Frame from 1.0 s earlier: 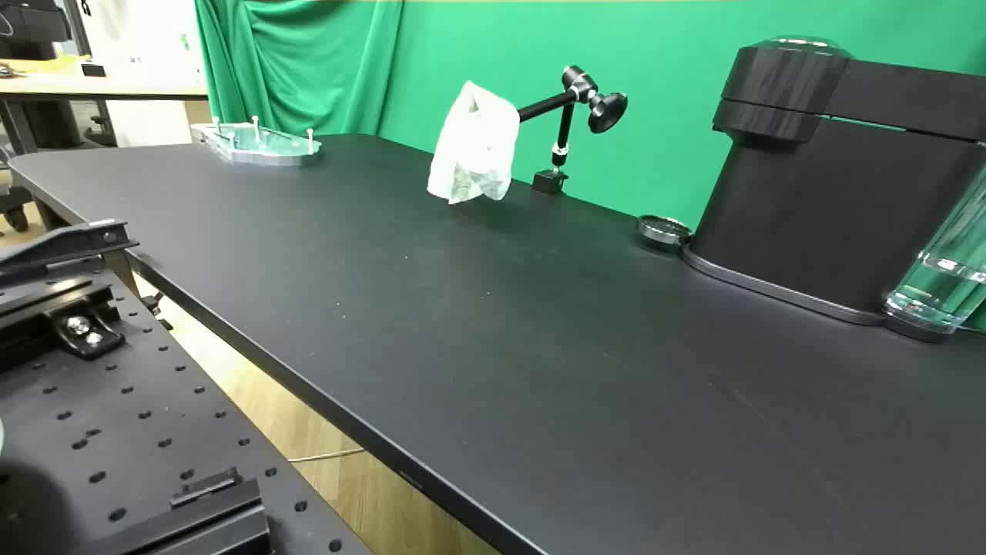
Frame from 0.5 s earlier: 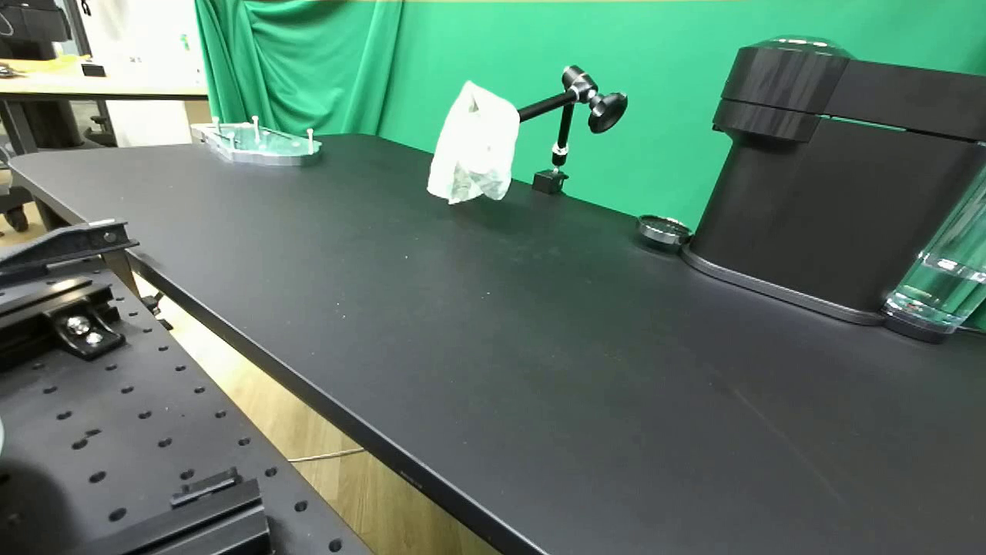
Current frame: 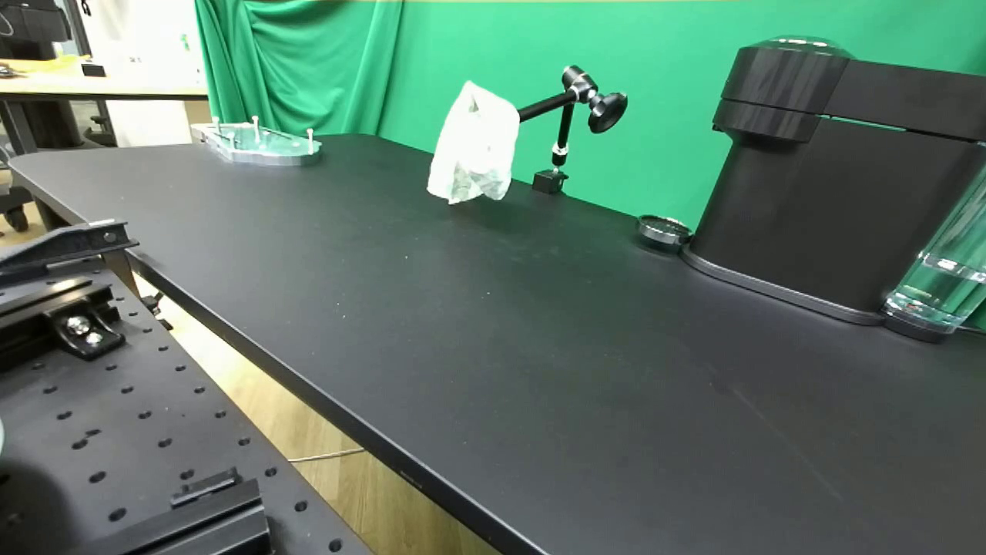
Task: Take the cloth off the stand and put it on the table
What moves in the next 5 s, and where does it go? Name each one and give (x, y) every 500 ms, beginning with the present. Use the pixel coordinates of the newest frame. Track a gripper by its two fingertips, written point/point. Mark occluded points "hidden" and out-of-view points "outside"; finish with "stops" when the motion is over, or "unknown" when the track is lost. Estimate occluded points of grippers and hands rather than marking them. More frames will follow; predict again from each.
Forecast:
white cloth: (473, 145) (473, 145) (473, 145) (473, 145) (475, 146) (477, 149) (474, 148) (465, 147) (417, 156) (385, 171) (359, 188)
black two-finger gripper: outside (487, 0)/(558, 22) (461, 35)/(533, 57) (451, 67)/(521, 86) (458, 85)/(507, 98) (470, 98)/(488, 103) (453, 106)/(460, 107) (417, 112)/(425, 112) (346, 133)/(353, 133) (319, 132)/(344, 134) (310, 122)/(357, 127)

